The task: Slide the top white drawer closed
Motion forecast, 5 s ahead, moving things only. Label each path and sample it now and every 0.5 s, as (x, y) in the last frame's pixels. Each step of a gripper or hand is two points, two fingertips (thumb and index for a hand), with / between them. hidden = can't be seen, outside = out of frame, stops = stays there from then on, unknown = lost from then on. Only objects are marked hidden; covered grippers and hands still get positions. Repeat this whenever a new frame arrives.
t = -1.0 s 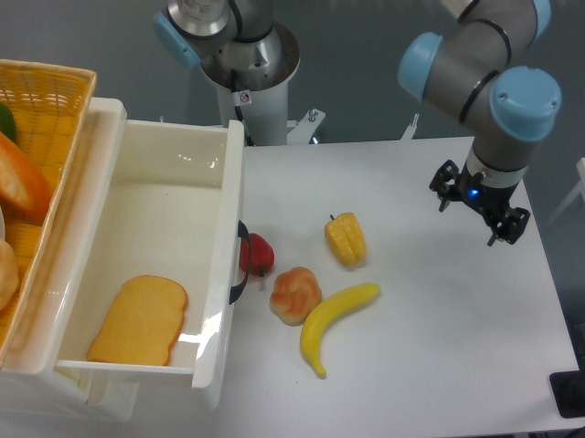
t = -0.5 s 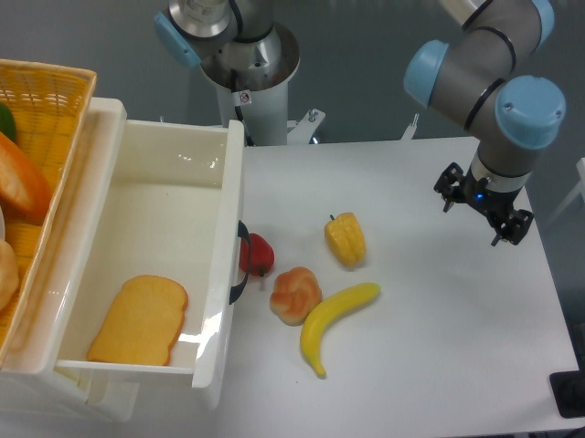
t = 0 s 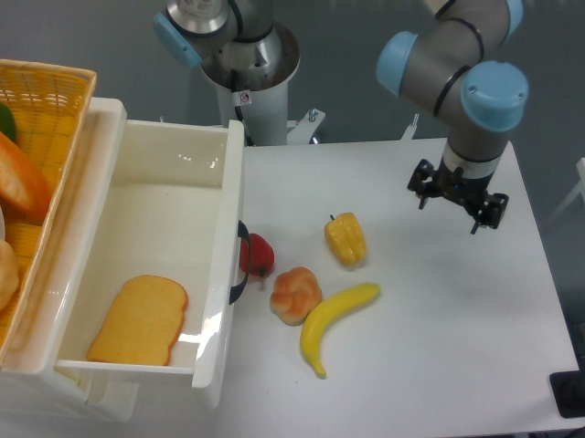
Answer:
top white drawer: (151, 255) (151, 255) (151, 255) (151, 255) (151, 255) (143, 256) (133, 256) (115, 257) (92, 257) (71, 257) (52, 258)
slice of bread: (140, 321) (140, 321) (140, 321) (140, 321) (140, 321) (133, 322) (123, 322) (105, 322) (82, 322) (61, 322) (43, 322)
yellow wicker basket with food: (35, 178) (35, 178) (35, 178) (35, 178) (35, 178) (32, 177) (30, 175) (28, 174) (28, 174) (27, 173) (24, 170)
gripper: (475, 225)/(427, 202) (422, 248)/(383, 237) (338, 280)/(328, 278) (280, 258)/(280, 258) (267, 253)/(267, 253) (252, 255)/(252, 255) (238, 256)/(238, 256) (222, 252)/(222, 252) (200, 253)/(200, 253) (172, 251)/(172, 251) (147, 253)/(147, 253)

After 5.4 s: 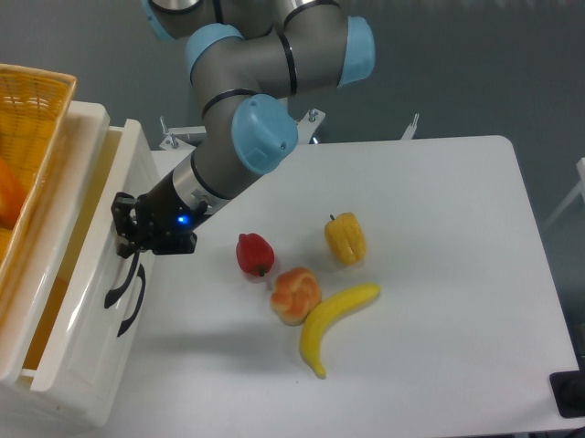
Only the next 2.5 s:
top white drawer: (36, 258) (23, 258) (11, 257) stops
human hand: outside outside outside outside (97, 334)/(95, 284) (89, 276)/(101, 248)
gripper: (128, 252)/(128, 252) (103, 257)/(103, 257) (116, 263)/(105, 257) (280, 288)/(225, 265) (432, 269)/(379, 250) (502, 229)/(451, 207)

